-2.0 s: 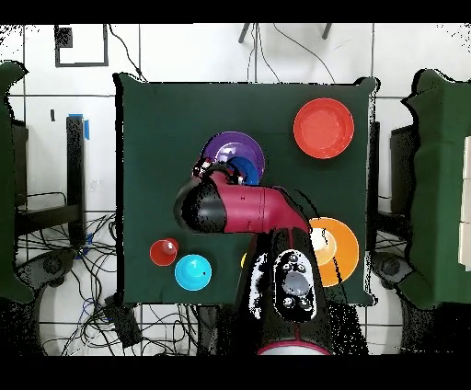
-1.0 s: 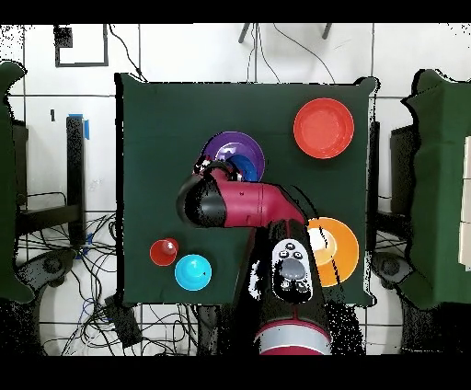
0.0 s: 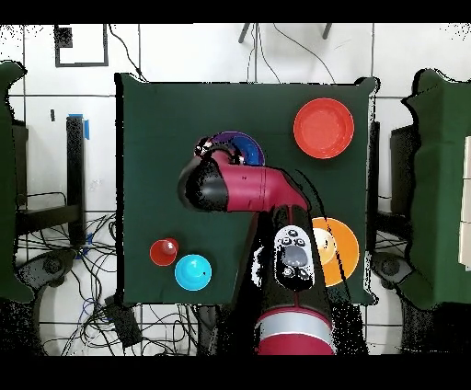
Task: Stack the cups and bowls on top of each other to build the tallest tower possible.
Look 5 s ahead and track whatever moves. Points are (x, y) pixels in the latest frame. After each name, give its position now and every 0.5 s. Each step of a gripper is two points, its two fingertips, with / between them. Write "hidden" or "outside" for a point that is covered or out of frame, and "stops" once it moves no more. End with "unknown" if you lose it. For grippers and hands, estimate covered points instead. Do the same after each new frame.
blue cup: (240, 156) (240, 154) (239, 154) (239, 154) hidden hidden hidden hidden (222, 163) stops
gripper: (227, 142)/(227, 142) (228, 140)/(228, 140) (228, 140)/(228, 140) (228, 140)/(228, 140) (221, 136)/(235, 143) (220, 135)/(235, 142) (221, 131)/(235, 138) (234, 119)/(249, 127) (249, 119)/(263, 129) (272, 111)/(286, 121) (289, 102)/(303, 109)

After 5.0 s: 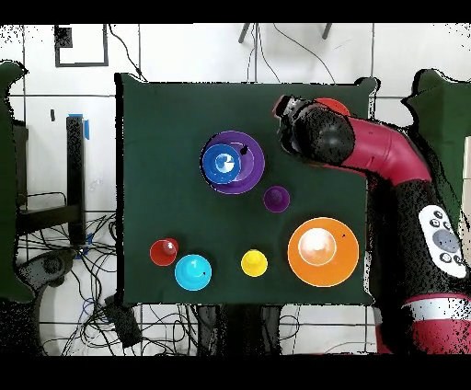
gripper: (289, 102)/(303, 109) (282, 100)/(296, 107) (274, 92)/(288, 98) (273, 88)/(286, 93) (273, 87)/(287, 92) (278, 78)/(292, 83) (285, 72)/(299, 76) (284, 81)/(298, 85) (287, 93)/(301, 96) (292, 107)/(307, 109) (291, 111)/(305, 113)

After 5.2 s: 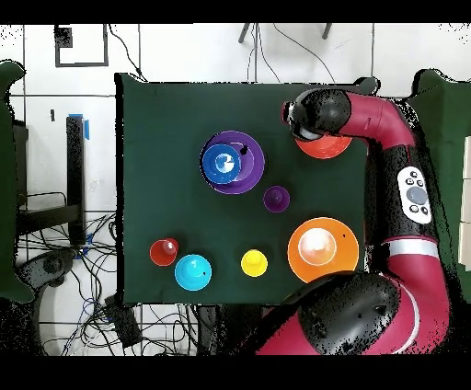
red bowl: (324, 128) (324, 128) (324, 128) (326, 127) (331, 126) (337, 125) (335, 128) (326, 136) (317, 140) (308, 140) (288, 141)
gripper: (289, 113)/(303, 116) (287, 122)/(301, 124) (288, 129)/(301, 131) (293, 133)/(306, 134) (303, 128)/(307, 129) (308, 125)/(311, 126) (308, 127)/(309, 128) (303, 131)/(303, 131) (293, 136)/(293, 136) (286, 134)/(286, 134) (264, 133)/(264, 133)

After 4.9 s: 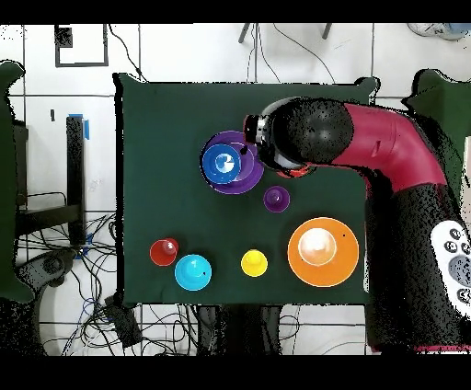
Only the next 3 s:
red bowl: (294, 138) (268, 149) (243, 156) (228, 158) (224, 168) (230, 177) (244, 185)
gripper: (269, 131)/(269, 131) (238, 144)/(238, 144) (213, 149)/(213, 149) (201, 147)/(201, 147) (198, 157)/(198, 157) (203, 168)/(203, 168) (217, 176)/(217, 176)

